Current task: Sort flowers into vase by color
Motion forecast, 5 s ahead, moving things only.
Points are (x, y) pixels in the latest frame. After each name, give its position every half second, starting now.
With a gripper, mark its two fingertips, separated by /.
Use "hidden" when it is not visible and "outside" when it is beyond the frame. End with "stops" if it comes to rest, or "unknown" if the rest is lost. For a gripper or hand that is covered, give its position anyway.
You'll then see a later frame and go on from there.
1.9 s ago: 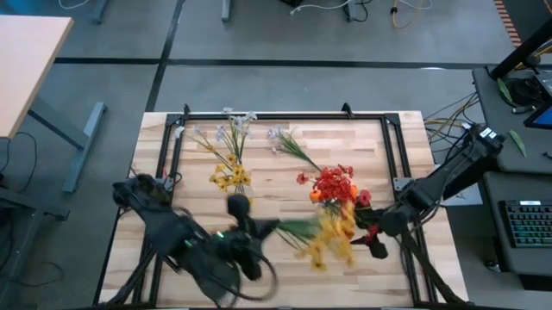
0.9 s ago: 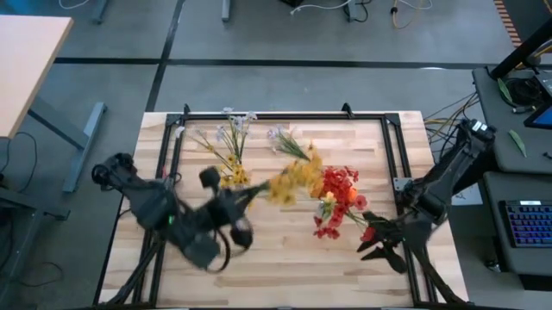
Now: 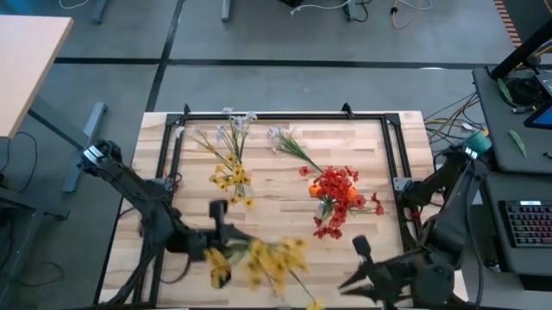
large yellow flower bunch: (257, 258) (226, 174) (239, 136) (252, 104) (254, 100) (257, 106) (262, 115) (272, 123) (274, 126) (279, 128) (282, 129)
robot's left gripper: (258, 241)/(258, 242) (234, 171)/(234, 171) (251, 124)/(251, 125) (257, 125)/(257, 125) (264, 120)/(264, 120) (265, 120)/(266, 123) (246, 126)/(246, 144) (222, 125)/(223, 144) (221, 143)/(221, 161) (211, 180)/(213, 198) (213, 217)/(217, 233)
robot's right gripper: (340, 295)/(339, 292) (313, 173)/(313, 173) (271, 129)/(270, 125) (264, 129)/(260, 112) (257, 135)/(253, 118) (253, 126)/(253, 125) (257, 134)/(257, 134) (261, 137)/(261, 137) (258, 139)/(258, 139) (267, 140)/(267, 140) (267, 140)/(267, 140)

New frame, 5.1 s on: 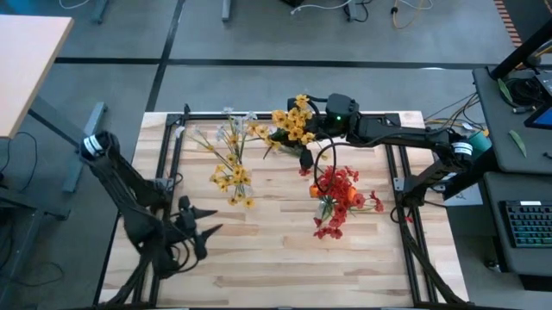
large yellow flower bunch: (282, 128) (273, 130) (263, 134) (261, 135) (259, 140) (257, 145) (254, 149) (250, 152) stops
robot's left gripper: (218, 213)/(222, 225) (239, 197)/(242, 202) (235, 189)/(240, 196) (233, 180)/(244, 192) (239, 177)/(249, 188) (241, 178)/(250, 186) stops
robot's right gripper: (267, 139)/(267, 139) (256, 140)/(256, 140) (251, 144)/(251, 144) (250, 148)/(250, 147) (250, 150)/(250, 150) (245, 157)/(245, 157) (244, 159)/(244, 159) (241, 162)/(241, 162) (240, 165)/(240, 164) (246, 170)/(245, 160) (246, 165)/(246, 164)

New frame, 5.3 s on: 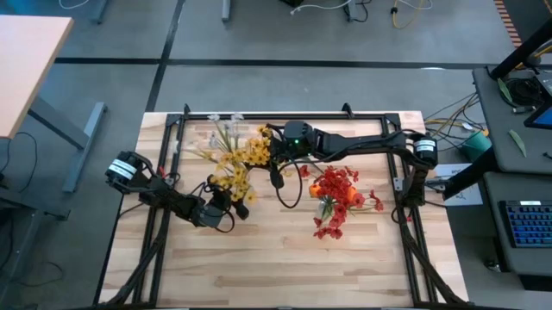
large yellow flower bunch: (248, 156) (246, 160) (243, 163) (241, 169) (244, 168) (260, 153) (250, 168) (254, 172) (254, 172) (255, 170) (257, 168)
robot's right gripper: (245, 166)/(245, 166) (246, 164)/(246, 164) (243, 169)/(243, 168) (243, 175)/(242, 167) (252, 173)/(250, 159) (267, 153)/(269, 137) (256, 172)/(257, 157) (267, 177)/(267, 157) (274, 180)/(272, 159) (279, 148)/(280, 127) (279, 129)/(284, 110)

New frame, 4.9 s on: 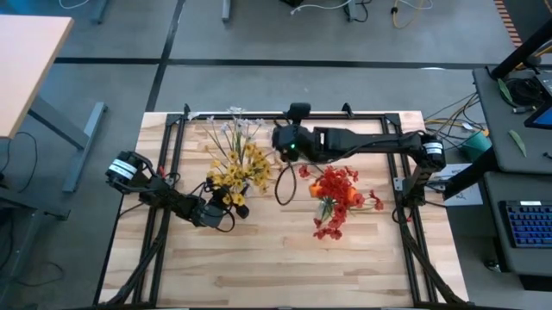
large yellow flower bunch: (255, 168) (264, 167) stops
robot's left gripper: (242, 177)/(249, 184) (242, 177)/(249, 184) (242, 177)/(249, 184) (243, 178)/(250, 185) (244, 179)/(250, 186) (243, 179)/(251, 187) (241, 179)/(252, 191) (237, 183)/(247, 196) (227, 196)/(233, 212) (220, 197)/(224, 214) (212, 182)/(220, 201)
robot's right gripper: (281, 130)/(284, 112) (282, 124)/(288, 105) (288, 109)/(298, 90) (315, 107)/(327, 96) (316, 120)/(326, 110) (314, 133)/(324, 124) (312, 142)/(322, 133) (304, 153)/(312, 141) (298, 157)/(306, 146) (296, 161)/(304, 150) (302, 154)/(302, 154)

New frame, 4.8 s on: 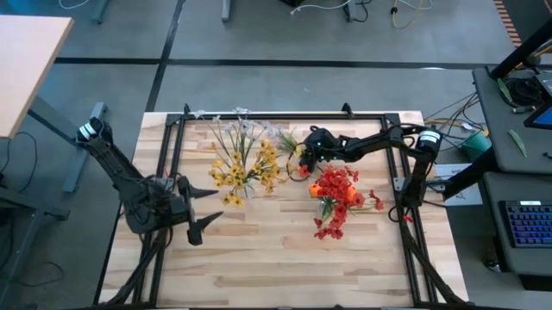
white flower bunch with green leaves: (289, 144) (294, 124) (299, 80) (279, 82) (238, 131) (215, 152) (222, 151) (237, 149) (253, 146) (264, 146) (269, 148)
robot's left gripper: (219, 193)/(223, 212) (204, 170)/(213, 191) (213, 167)/(218, 190) (237, 160)/(240, 183) (260, 153)/(264, 176) (277, 157)/(280, 176) (277, 163)/(277, 164) (269, 147)/(269, 147) (266, 141)/(266, 141) (270, 141)/(270, 141) (254, 146)/(260, 160)
robot's right gripper: (300, 158)/(303, 153) (309, 140)/(309, 139) (320, 93)/(320, 93) (305, 95)/(306, 95) (261, 149)/(261, 149) (248, 162)/(248, 162) (249, 163)/(249, 162) (262, 151)/(261, 137) (261, 150)/(262, 133) (260, 144)/(260, 138) (258, 156)/(258, 156)

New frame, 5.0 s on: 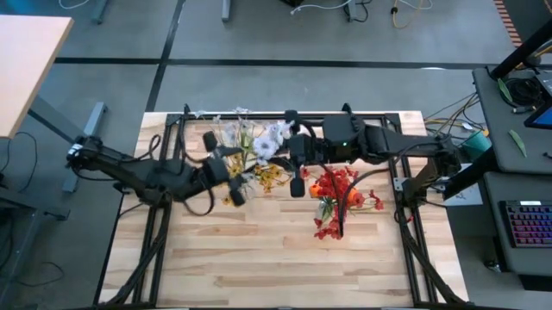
white flower bunch with green leaves: (269, 148) (257, 152) (262, 149) (267, 155) (266, 174) (258, 173) (255, 167) (250, 164) (227, 182) (229, 179) (229, 170)
robot's left gripper: (254, 146)/(260, 160) (220, 177)/(227, 196) (217, 216)/(221, 234) (216, 219)/(220, 232) (226, 246)/(226, 247) (235, 220)/(235, 221) (237, 192)/(239, 202) (235, 179)/(241, 193) (237, 180)/(243, 194) (240, 179)/(246, 193) (241, 177)/(247, 191)
robot's right gripper: (258, 156)/(258, 156) (249, 168)/(249, 167) (249, 165)/(249, 165) (260, 167)/(260, 166) (255, 187)/(255, 186) (250, 187)/(250, 186) (249, 175)/(249, 175) (243, 168)/(243, 168) (230, 182)/(231, 181) (241, 184)/(242, 184) (240, 175)/(240, 175)

